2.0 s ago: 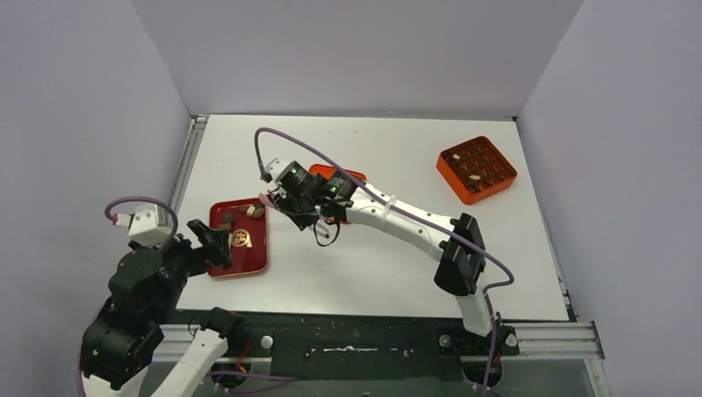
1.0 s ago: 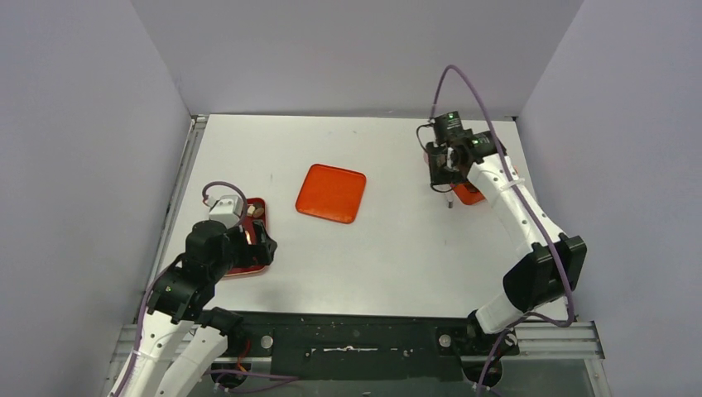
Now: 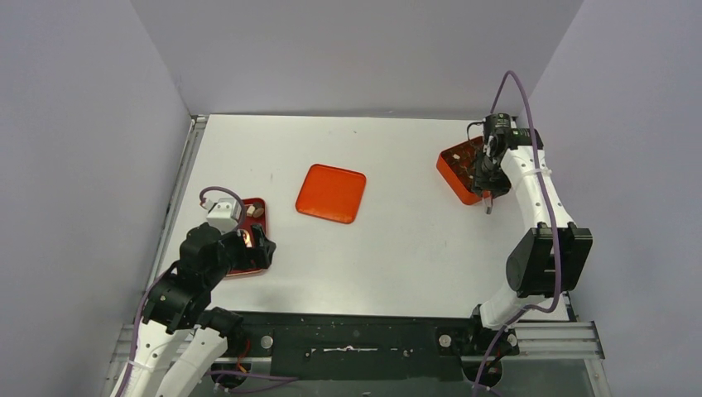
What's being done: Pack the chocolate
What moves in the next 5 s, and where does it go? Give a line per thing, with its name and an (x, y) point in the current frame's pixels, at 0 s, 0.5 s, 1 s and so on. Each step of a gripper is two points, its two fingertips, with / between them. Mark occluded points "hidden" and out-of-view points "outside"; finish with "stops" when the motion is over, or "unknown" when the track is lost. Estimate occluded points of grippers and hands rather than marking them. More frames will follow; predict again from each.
pink-tipped tongs: (484, 184) (485, 185) (479, 179) (475, 175) (475, 175) (477, 176) (479, 177) (479, 175) (477, 175) stops
robot's right gripper: (481, 196)/(490, 197) (482, 198)/(491, 199) (476, 192)/(485, 193) (471, 187)/(480, 187) (471, 185)/(480, 185) (473, 190)/(482, 191) (475, 191)/(482, 191) (479, 187)/(485, 187) stops

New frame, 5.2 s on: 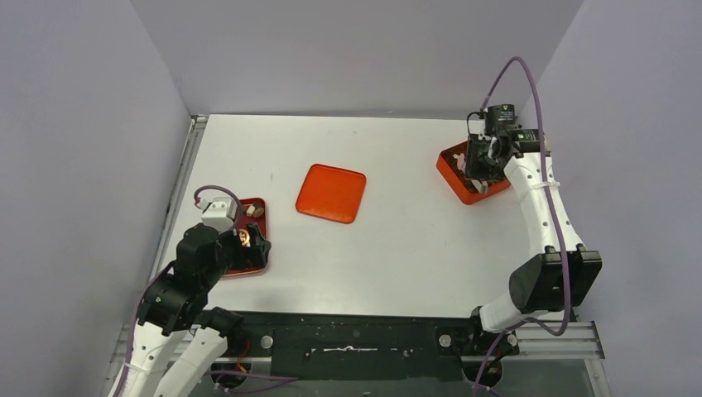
pink-tipped tongs: (472, 173) (405, 186) (322, 212) (274, 235) (251, 256) (250, 255) (256, 248) (251, 254) (253, 259) stops
robot's left gripper: (239, 241)/(269, 242) (216, 230)/(249, 228) (179, 229)/(214, 223) (155, 240)/(187, 230) (152, 240)/(185, 230) (149, 238)/(183, 228) (154, 236)/(186, 226) stops
robot's right gripper: (468, 178)/(478, 179) (408, 181)/(416, 180) (319, 211)/(326, 207) (265, 252)/(270, 245) (249, 270)/(254, 263) (258, 264)/(263, 257) (263, 256)/(269, 250) (253, 261)/(259, 253) (259, 272)/(264, 263) stops

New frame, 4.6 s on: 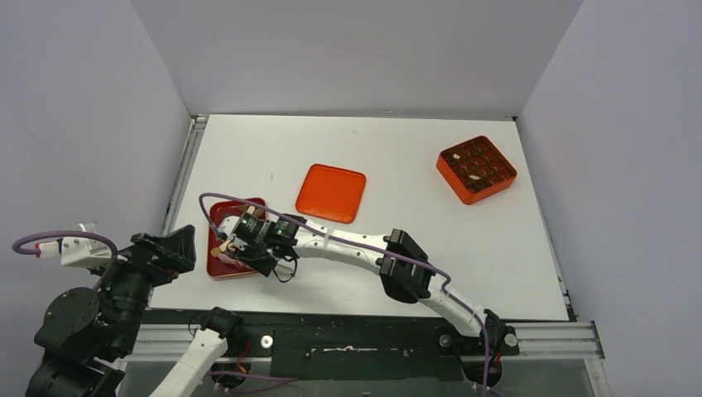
pink-tipped tongs: (253, 261) (254, 257) (260, 246) (314, 208) (407, 170) (465, 157) (476, 157) (474, 161) (471, 166) stops
dark square chocolate: (227, 258) (226, 249) (226, 229) hidden hidden hidden hidden hidden hidden hidden hidden
robot's left gripper: (158, 235)/(190, 226) (159, 235)/(192, 225) (166, 235)/(198, 226) (205, 242)/(237, 235) (243, 250)/(272, 250) stops
robot's right gripper: (260, 271)/(263, 263) (260, 266)/(264, 261) (264, 253)/(268, 248) (313, 214)/(318, 210) (410, 170)/(416, 168) (468, 155)/(476, 156) (474, 162)/(482, 163) (471, 164)/(480, 165) (470, 174)/(479, 174) (469, 177)/(477, 178) (464, 174)/(471, 175)

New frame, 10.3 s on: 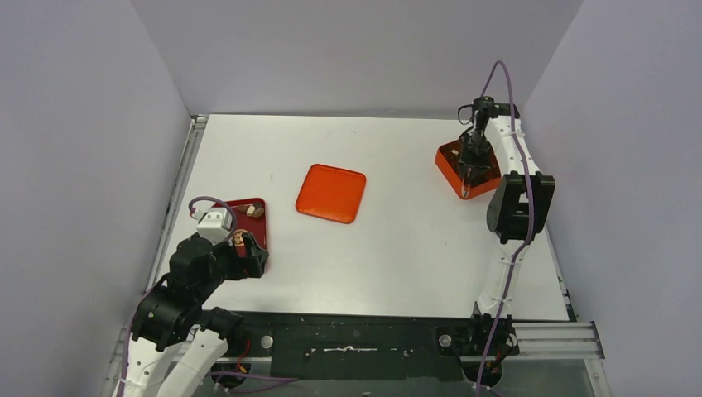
pink-tipped tongs: (466, 174) (473, 161) (476, 158) (473, 158) (471, 157) (445, 167) (389, 185) (344, 205) (333, 210) (316, 221) (278, 238)
robot's left gripper: (237, 250)/(266, 251) (237, 250)/(266, 251) (236, 250)/(265, 251) (236, 250)/(265, 251) (236, 250)/(265, 251) (244, 246)/(269, 246) (254, 225)/(276, 220) (280, 193)/(294, 185) (274, 209)/(290, 200) (223, 199)/(253, 188) (192, 197)/(227, 188)
robot's right gripper: (463, 177)/(468, 178) (470, 165)/(474, 166) (472, 159)/(476, 160) (468, 161)/(475, 162) (470, 158)/(477, 159) (447, 170)/(455, 170) (389, 195)/(395, 191) (348, 216)/(352, 209) (331, 215)/(335, 207) (316, 225)/(320, 218) (272, 248)/(275, 240)

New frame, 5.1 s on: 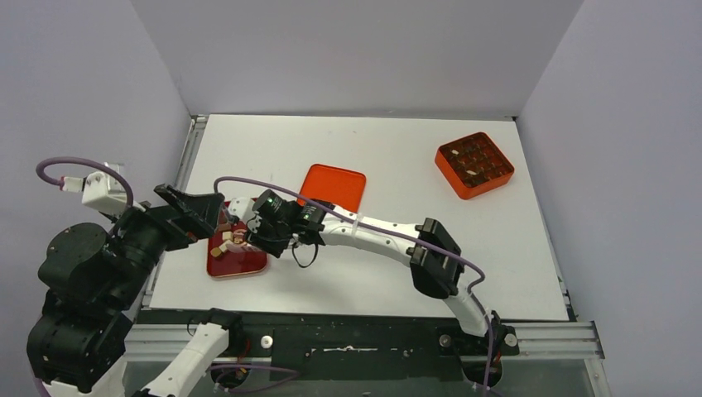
pink-tipped tongs: (267, 242) (261, 243) (260, 244) (261, 244) (265, 243) (283, 226) (308, 208) (371, 188) (433, 167) (478, 155) (486, 159)
white oblong chocolate: (225, 247) (225, 247) (225, 247) (226, 246) (231, 245) (247, 221) (260, 201) hidden hidden hidden hidden
robot's left gripper: (186, 203)/(221, 195) (180, 210)/(215, 201) (183, 213)/(218, 203) (180, 216)/(215, 207) (180, 218)/(215, 208) (185, 220)/(220, 210) (192, 228)/(227, 217) (231, 240)/(262, 231) (245, 253)/(275, 248) (243, 250)/(273, 247) (240, 250)/(271, 246)
robot's right gripper: (264, 249)/(267, 240) (265, 245)/(268, 236) (265, 251)/(267, 241) (264, 250)/(265, 242) (270, 249)/(271, 244) (276, 244)/(277, 239) (306, 209)/(309, 204) (363, 185)/(368, 182) (441, 162)/(447, 161) (480, 159)/(486, 160) (484, 162)/(490, 163)

